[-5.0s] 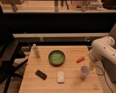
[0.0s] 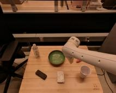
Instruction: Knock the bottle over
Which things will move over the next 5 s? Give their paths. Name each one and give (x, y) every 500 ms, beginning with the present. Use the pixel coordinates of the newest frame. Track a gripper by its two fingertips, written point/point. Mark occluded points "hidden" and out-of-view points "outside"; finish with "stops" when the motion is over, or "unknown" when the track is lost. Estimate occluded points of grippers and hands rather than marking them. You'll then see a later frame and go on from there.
robot's right gripper: (71, 61)/(63, 51) (70, 60)/(61, 50) (69, 60)/(60, 50) (68, 59)/(59, 49) (68, 58)/(58, 49) (67, 57)/(57, 48) (66, 56)/(56, 48) (65, 55)/(55, 48) (64, 54)/(53, 47) (63, 53)/(52, 47) (61, 53)/(50, 47)

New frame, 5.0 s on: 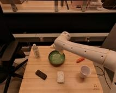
robot's right gripper: (61, 53)/(50, 47) (60, 52)/(49, 47) (59, 51)/(48, 46) (58, 51)/(47, 46) (58, 50)/(46, 46) (57, 50)/(45, 46) (56, 50)/(44, 46) (55, 50)/(44, 47) (55, 50)/(43, 47) stops

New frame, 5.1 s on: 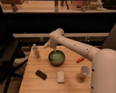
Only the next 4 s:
robot's right gripper: (55, 51)/(43, 48) (55, 51)/(43, 48) (55, 51)/(44, 48) (55, 50)/(44, 48) (55, 50)/(44, 48) (55, 50)/(44, 48) (55, 50)/(44, 48) (55, 50)/(45, 48) (49, 47)/(46, 46)

